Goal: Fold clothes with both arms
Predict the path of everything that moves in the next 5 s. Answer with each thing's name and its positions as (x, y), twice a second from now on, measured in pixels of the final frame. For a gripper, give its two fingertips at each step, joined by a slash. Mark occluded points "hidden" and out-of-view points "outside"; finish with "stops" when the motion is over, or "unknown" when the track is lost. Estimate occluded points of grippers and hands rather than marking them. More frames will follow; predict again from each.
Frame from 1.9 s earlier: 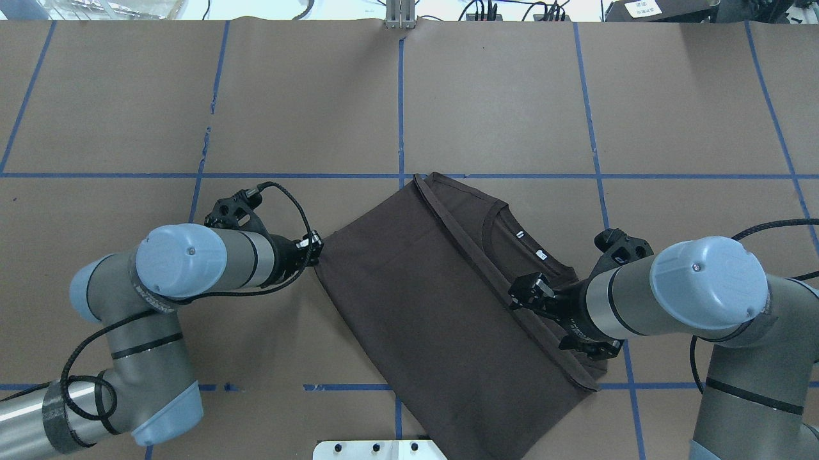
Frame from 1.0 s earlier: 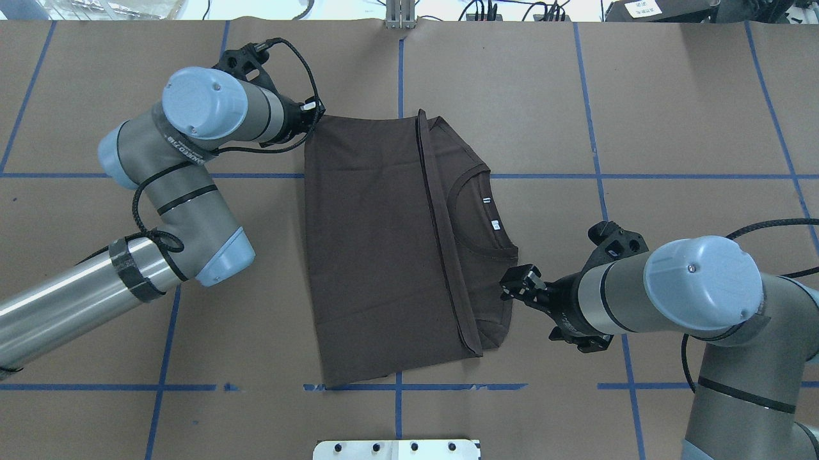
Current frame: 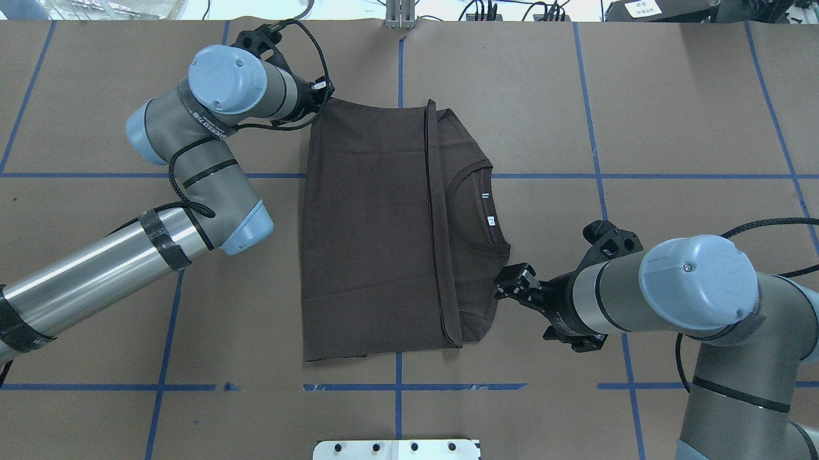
robot's left gripper: (319, 108)/(319, 107) (316, 97)/(321, 95) (287, 129)/(313, 112) (269, 145)/(297, 126) (268, 148)/(296, 128) (269, 148)/(296, 128) stops
robot's right gripper: (500, 296)/(544, 332) (486, 288)/(530, 324) (450, 272)/(491, 306) (429, 286)/(474, 309) (432, 305)/(481, 315) (435, 317)/(484, 323) (453, 324)/(502, 327) (498, 319)/(549, 315) (487, 317)/(538, 315) (453, 307)/(502, 305) (479, 274)/(526, 269)

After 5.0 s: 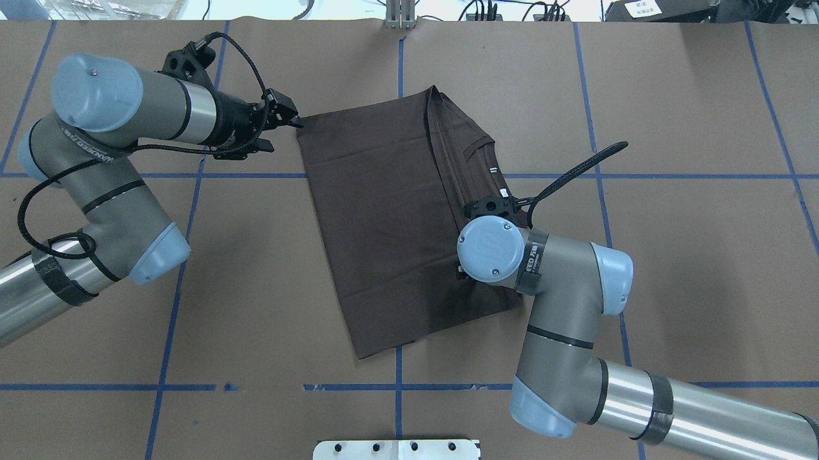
dark brown T-shirt: (411, 221) (411, 221) (411, 221) (411, 221) (411, 221) (411, 221) (411, 221) (411, 221) (411, 221) (416, 233) (429, 260)
robot's left gripper: (274, 146)/(301, 124) (277, 147)/(303, 124) (279, 146)/(305, 122) (279, 146)/(306, 122) (278, 146)/(305, 123) (279, 146)/(306, 123) (279, 146)/(306, 122) (279, 146)/(306, 122) (279, 146)/(306, 122) (283, 151)/(309, 125) (278, 217)/(303, 189)
robot's right gripper: (478, 275)/(525, 271) (505, 261)/(554, 256) (522, 256)/(572, 253) (485, 255)/(530, 271) (494, 278)/(525, 294) (500, 283)/(530, 299) (507, 287)/(530, 299) (511, 293)/(519, 298) (512, 295)/(514, 295) (509, 306)/(510, 306) (506, 367)/(507, 367)

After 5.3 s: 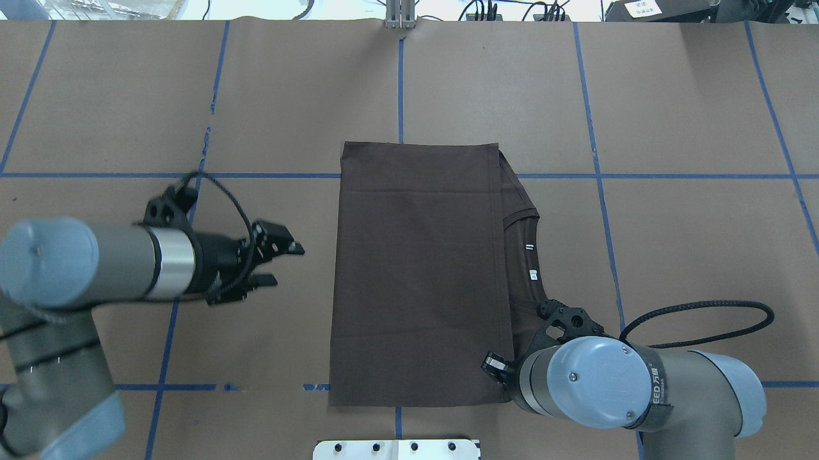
dark brown T-shirt: (435, 275) (436, 278) (436, 279) (436, 279) (436, 279) (435, 279) (434, 280) (434, 260) (435, 239) (434, 224) (424, 216)
robot's left gripper: (279, 281)/(304, 253) (315, 388)/(343, 360) (335, 404)/(362, 378) (329, 408)/(356, 383) (339, 403)/(353, 390) (350, 398)/(351, 397) (354, 371)/(355, 370) (341, 261)/(342, 260) (345, 198)/(346, 197) (353, 176)/(354, 175) (327, 144)/(340, 130)
robot's right gripper: (508, 384)/(509, 384) (509, 389)/(510, 390) (509, 390)/(510, 390) (508, 390)/(509, 390) (508, 390)/(509, 390) (507, 389)/(508, 389) (501, 360)/(503, 361) (492, 262)/(493, 262) (495, 207)/(496, 207) (491, 187)/(493, 189) (478, 145)/(506, 162)

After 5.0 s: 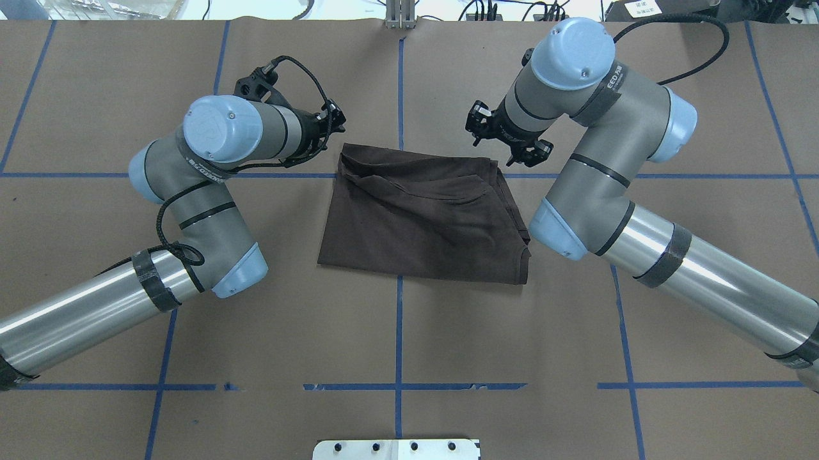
robot's left gripper: (328, 145)/(340, 132) (322, 166)/(342, 144) (364, 201)/(364, 201) (375, 192)/(375, 192) (352, 106)/(353, 106) (320, 111)/(321, 111) (232, 121)/(232, 121) (79, 104)/(81, 105) outside/(3, 121) outside outside
robot's right gripper: (479, 146)/(506, 162) (472, 143)/(514, 168) (475, 154)/(518, 179) (474, 161)/(517, 187) (472, 170)/(514, 197) (493, 170)/(537, 195) (587, 145)/(635, 157) (676, 144)/(725, 145) (712, 141)/(759, 140) (739, 140)/(788, 138) (757, 143)/(805, 140)

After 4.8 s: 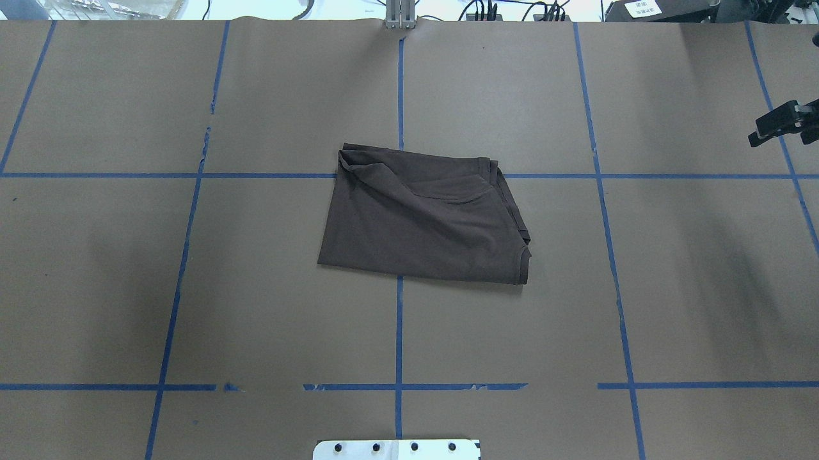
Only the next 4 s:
robot's right gripper: (753, 142)/(801, 140) (764, 147)/(813, 142) (766, 147)/(816, 143) (767, 148)/(817, 143) (767, 148)/(817, 143) (768, 150)/(818, 145) (771, 155)/outside (773, 160)/outside (775, 161)/outside

